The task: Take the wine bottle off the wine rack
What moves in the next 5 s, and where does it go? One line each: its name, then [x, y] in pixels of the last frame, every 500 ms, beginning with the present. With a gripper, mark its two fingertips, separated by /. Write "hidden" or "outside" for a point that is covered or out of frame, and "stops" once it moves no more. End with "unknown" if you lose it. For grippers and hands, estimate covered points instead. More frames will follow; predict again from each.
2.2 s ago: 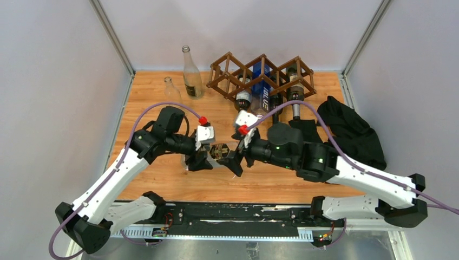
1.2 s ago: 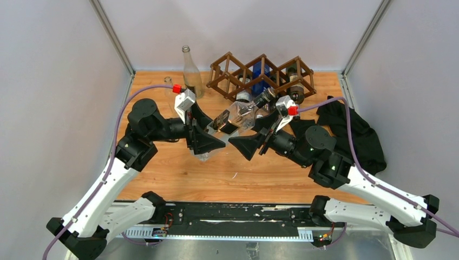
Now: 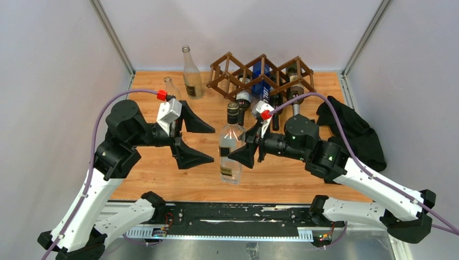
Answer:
clear bottle with black cap: [231, 148] [228, 154] [223, 156] [216, 143] [208, 130] [201, 114] [199, 103] [197, 98] stops
robot's left gripper: [216, 131]/[215, 157] [221, 118]/[224, 139] [222, 119]/[228, 137] [223, 123]/[226, 129] [207, 101]/[211, 105] [201, 89]/[205, 93] [203, 83]/[207, 87] [200, 76]/[206, 82] [193, 65]/[207, 78] [186, 70]/[202, 84] [186, 90]/[200, 107]
robot's right gripper: [229, 154]/[236, 139] [225, 159]/[233, 145] [219, 160]/[227, 146] [217, 160]/[225, 146] [217, 154]/[229, 137] [243, 129]/[263, 121] [259, 119]/[281, 117] [268, 113]/[290, 116] [261, 105]/[281, 111] [254, 98]/[268, 106] [254, 99]/[265, 107]

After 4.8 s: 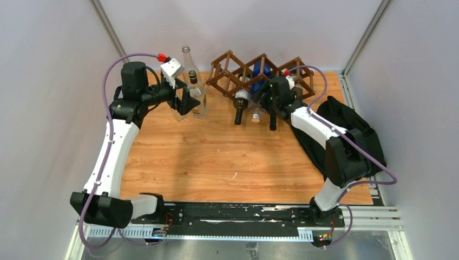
blue square bottle: [259, 89] [261, 99] [263, 117] [264, 138] [260, 147] [246, 153] [235, 156] [229, 157] [215, 147] [220, 136] [225, 146]
robot's left gripper: [186, 85]/[200, 101] [191, 100]/[203, 118] [196, 103]/[205, 124] [205, 110]/[207, 137] [223, 132]/[219, 158] [233, 145]/[229, 171] [229, 147]/[227, 171] [228, 147]/[227, 165] [218, 142]/[221, 158] [219, 130]/[225, 144] [227, 140]/[227, 154]
robot's right gripper: [253, 98]/[265, 105] [257, 107]/[267, 114] [263, 121]/[273, 127] [266, 142]/[276, 149] [265, 148]/[276, 153] [243, 155]/[256, 157] [228, 156]/[240, 157] [226, 156]/[238, 157] [237, 140]/[249, 140] [242, 152]/[253, 146] [226, 165]/[233, 148]

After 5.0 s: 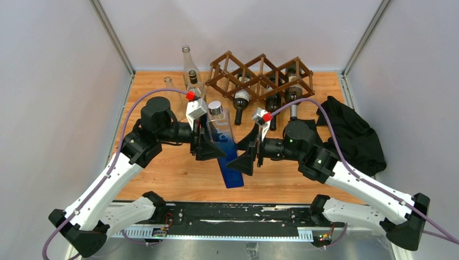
blue square bottle: [225, 146] [225, 149] [225, 157] [223, 159] [220, 158] [201, 133] [183, 115] [176, 110] stops
robot's left gripper: [227, 140]/[227, 154] [227, 139]/[226, 156] [226, 129]/[225, 149] [224, 135]/[222, 158] [221, 140]/[220, 159] [200, 114]/[206, 127] [178, 95]/[186, 105] [170, 92]/[179, 101] [167, 86]/[180, 98] [154, 75]/[172, 87] [151, 80]/[170, 93]
robot's right gripper: [227, 165]/[233, 148] [220, 168]/[222, 154] [222, 177]/[225, 162] [219, 177]/[223, 162] [219, 179]/[223, 164] [228, 162]/[240, 144] [256, 153]/[275, 143] [270, 130]/[293, 129] [284, 99]/[306, 105] [285, 100]/[303, 106] [287, 108]/[292, 109]

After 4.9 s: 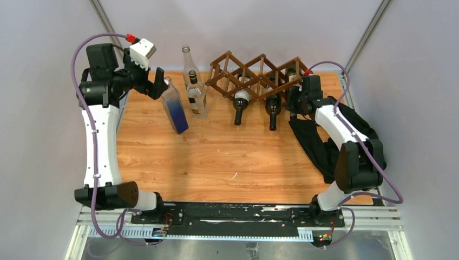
brown wine bottle with grey neck: [293, 90] [294, 102] [296, 115] [294, 131] [287, 142] [259, 143] [234, 145] [221, 146] [209, 140] [208, 134] [212, 129]
robot's left gripper: [148, 72]/[168, 85] [168, 102]/[183, 117] [184, 120]/[193, 141] [188, 127]/[193, 151] [217, 130]/[214, 155] [237, 129]/[233, 154] [234, 137]/[232, 162] [230, 140]/[229, 161] [214, 133]/[221, 153] [214, 119]/[224, 133] [218, 120]/[227, 130]
robot's right gripper: [287, 107]/[294, 109] [287, 115]/[293, 117] [289, 135]/[294, 138] [289, 156]/[294, 159] [286, 165]/[291, 168] [267, 165]/[273, 166] [242, 166]/[248, 165] [232, 169]/[239, 167] [245, 151]/[262, 145] [235, 156]/[249, 146] [207, 154]/[219, 140]

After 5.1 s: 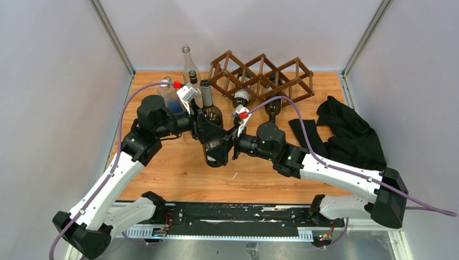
brown wine bottle with grey neck: [212, 129] [209, 138] [211, 143] [205, 130] [204, 116] [206, 112] stops
dark wine bottle with white label: [242, 96] [242, 96] [242, 96] [242, 96] [242, 96] [242, 96] [242, 96] [241, 96] [242, 98] [245, 106] [247, 118]
robot's left gripper: [218, 119]/[226, 130] [214, 113]/[224, 125] [214, 110]/[218, 114] [208, 100]/[212, 104] [209, 91]/[213, 96] [211, 87]/[215, 92] [212, 90]/[216, 95] [204, 83]/[216, 98] [187, 87]/[201, 107] [187, 108]/[198, 129] [195, 117]/[203, 137]
robot's right gripper: [206, 152]/[216, 138] [206, 157]/[216, 143] [214, 163]/[224, 149] [214, 155]/[229, 140] [242, 138]/[260, 132] [248, 132]/[268, 132] [237, 116]/[254, 118] [233, 110]/[247, 114] [235, 114]/[241, 116] [239, 122]/[245, 124] [242, 138]/[248, 139]

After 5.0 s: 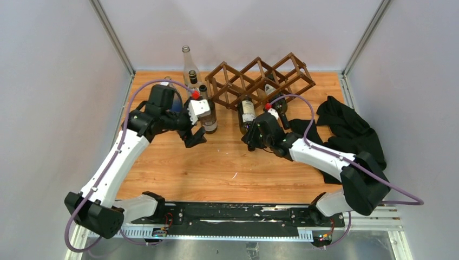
dark wine bottle with white label: [247, 119] [252, 128] [252, 145] [227, 158] [218, 155] [208, 152] [214, 140] [219, 131] [217, 136] [215, 140] [208, 142]
robot's left gripper: [201, 120]/[207, 140] [217, 122]/[221, 141] [220, 126]/[217, 151] [227, 147]/[219, 171] [224, 148]/[219, 168] [220, 147]/[219, 168] [218, 127]/[225, 147] [221, 121]/[230, 136] [219, 119]/[228, 133] [214, 113]/[221, 125] [212, 119]/[215, 124]
robot's right gripper: [243, 139]/[249, 140] [251, 149]/[257, 151] [256, 167]/[262, 168] [238, 178]/[244, 178] [225, 177]/[232, 175] [232, 166]/[248, 161] [243, 164]/[259, 156] [219, 154]/[232, 140] [208, 155]/[218, 140] [212, 166]/[221, 151] [214, 164]/[226, 147]

